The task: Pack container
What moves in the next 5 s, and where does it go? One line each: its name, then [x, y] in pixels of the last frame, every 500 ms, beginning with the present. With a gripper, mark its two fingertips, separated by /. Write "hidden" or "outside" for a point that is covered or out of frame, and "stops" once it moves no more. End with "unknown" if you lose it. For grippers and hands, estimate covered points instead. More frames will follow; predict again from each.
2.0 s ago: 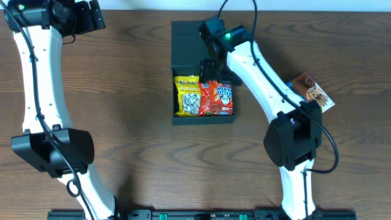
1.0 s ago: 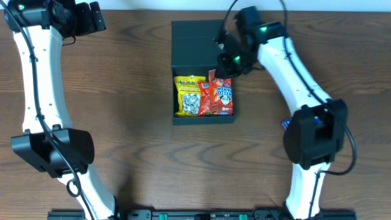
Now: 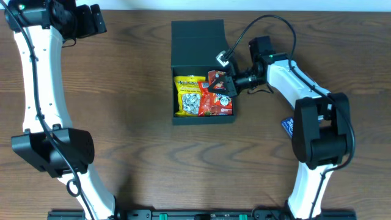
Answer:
brown Pocky box: [312, 94] hidden hidden hidden [312, 94] [312, 94] [312, 94] [310, 94] [309, 94] [304, 81] [264, 66]
blue Oreo pack: hidden hidden hidden [299, 104] [299, 104] [299, 104] [298, 105] [296, 108] stops
robot's right gripper: [209, 90]/[209, 90] [208, 93]/[208, 93] [210, 92]/[210, 92] [243, 46]/[243, 46] [313, 81]/[328, 80] [306, 91]/[333, 87] [303, 87]/[330, 84] [296, 99]/[323, 94] [301, 97]/[318, 94] [305, 82]/[322, 81] [252, 63]/[268, 61]

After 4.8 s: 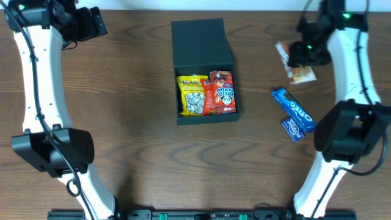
brown Pocky box: [296, 62] [214, 73] [202, 85] [191, 94] [191, 96] [191, 97] [191, 96] [193, 94] stops
robot's left gripper: [74, 36]/[103, 27] [73, 36]/[103, 27] [72, 36]/[102, 27] [72, 36]/[102, 27] [72, 36]/[102, 27] [72, 36]/[102, 27] [72, 36]/[102, 27] [72, 36]/[102, 27] [72, 36]/[102, 27] [141, 61]/[142, 61] [164, 72]/[165, 71]
robot's right gripper: [286, 63]/[302, 61] [202, 78]/[218, 74] [185, 86]/[202, 87] [186, 96]/[202, 97] [181, 96]/[203, 98] [183, 87]/[204, 87] [199, 108]/[199, 108] [192, 119]/[192, 119] [191, 114]/[191, 114] [203, 85]/[203, 85] [201, 89]/[201, 89]

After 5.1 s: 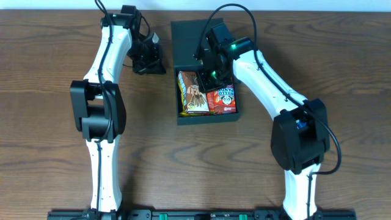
robot's right gripper: [199, 90]/[199, 90] [190, 89]/[190, 89] [188, 93]/[188, 93] [194, 88]/[194, 88] [210, 96]/[210, 96] [204, 101]/[204, 101] [199, 104]/[199, 104] [203, 82]/[203, 82] [286, 59]/[286, 59] [309, 93]/[313, 93] [289, 98]/[316, 91]

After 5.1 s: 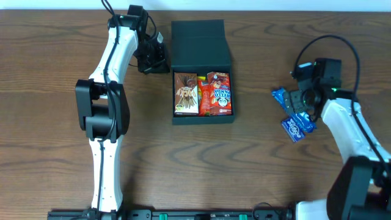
blue Oreo pack: [294, 110] [294, 110] [294, 110] [292, 111] [291, 108] [290, 96] [271, 67] [216, 71] [202, 84] [203, 89] [204, 92]
robot's left gripper: [169, 70]/[170, 70] [169, 70]/[169, 70] [169, 70]/[169, 70] [169, 70]/[169, 70] [169, 71]/[169, 70] [169, 73]/[169, 73] [165, 74]/[165, 73] [144, 71]/[144, 71] stops
robot's right gripper: [287, 102]/[314, 94] [280, 105]/[302, 97] [280, 110]/[295, 104] [281, 109]/[293, 105] [282, 106]/[292, 102] [283, 93]/[294, 92] [260, 57]/[271, 57] [203, 68]/[215, 68] [192, 81]/[203, 82] [195, 88]/[206, 90] [184, 85]/[211, 90]

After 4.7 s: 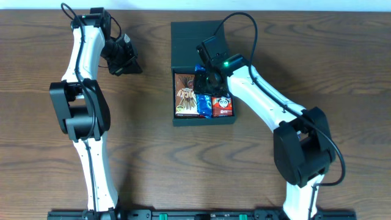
robot's right gripper: [195, 90]/[206, 92] [183, 72]/[211, 75] [203, 81]/[203, 81] [200, 110]/[200, 110] [196, 113]/[196, 113] [197, 80]/[197, 80] [203, 75]/[203, 75] [203, 72]/[203, 72] [205, 99]/[205, 99] [205, 112]/[205, 112] [201, 105]/[201, 105]

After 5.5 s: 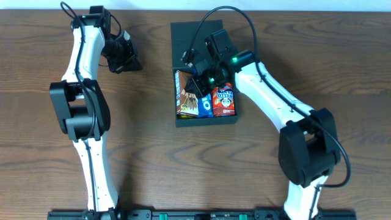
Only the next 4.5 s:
robot's right gripper: [185, 91]/[185, 91] [183, 99]/[183, 99] [200, 72]/[200, 72] [292, 63]/[292, 63] [293, 126]/[297, 126] [277, 123]/[306, 132] [278, 119]/[297, 142] [279, 117]/[297, 141] [278, 120]/[295, 142] [279, 120]/[294, 138]

